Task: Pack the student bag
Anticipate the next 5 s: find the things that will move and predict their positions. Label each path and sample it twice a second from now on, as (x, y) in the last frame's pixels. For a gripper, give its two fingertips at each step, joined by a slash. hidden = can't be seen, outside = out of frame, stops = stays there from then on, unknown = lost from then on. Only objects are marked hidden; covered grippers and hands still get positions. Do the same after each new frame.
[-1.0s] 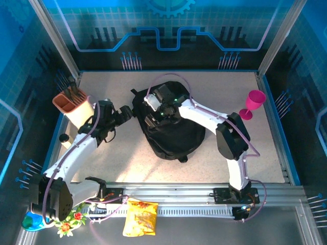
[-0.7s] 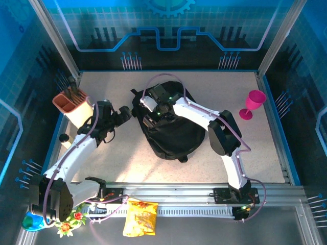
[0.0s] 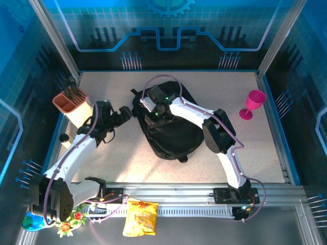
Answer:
black backpack: (169, 120) (169, 120) (169, 120) (169, 120) (171, 119) (171, 119) (172, 116) (174, 111) (174, 113) (175, 113) (174, 110)
robot's left gripper: (113, 122)/(128, 112) (114, 122)/(128, 112) (122, 121)/(134, 114) (141, 119)/(146, 114) (150, 120)/(152, 117) (151, 119)/(151, 119) (150, 117)/(151, 117) (152, 102)/(152, 102) (153, 111)/(154, 111) (151, 105)/(153, 105) (120, 112)/(137, 108)
robot's right gripper: (149, 121)/(151, 120) (149, 122)/(150, 120) (151, 118)/(151, 117) (154, 115)/(154, 115) (154, 116)/(154, 116) (180, 110)/(180, 110) (198, 105)/(198, 105) (188, 100)/(197, 100) (180, 102)/(190, 103) (188, 103)/(201, 104) (218, 108)/(237, 113)

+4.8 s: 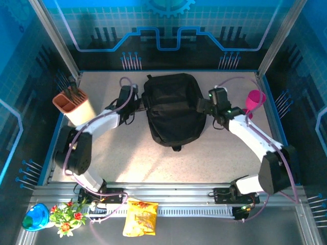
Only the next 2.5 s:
robot's left gripper: (136, 103)/(148, 101) (103, 122)/(121, 117) (96, 123)/(115, 119) (106, 115)/(123, 115) (109, 112)/(126, 113) (109, 113)/(126, 114)
robot's right gripper: (203, 104)/(221, 107) (230, 119)/(249, 125) (220, 120)/(239, 122) (213, 116)/(231, 115) stops

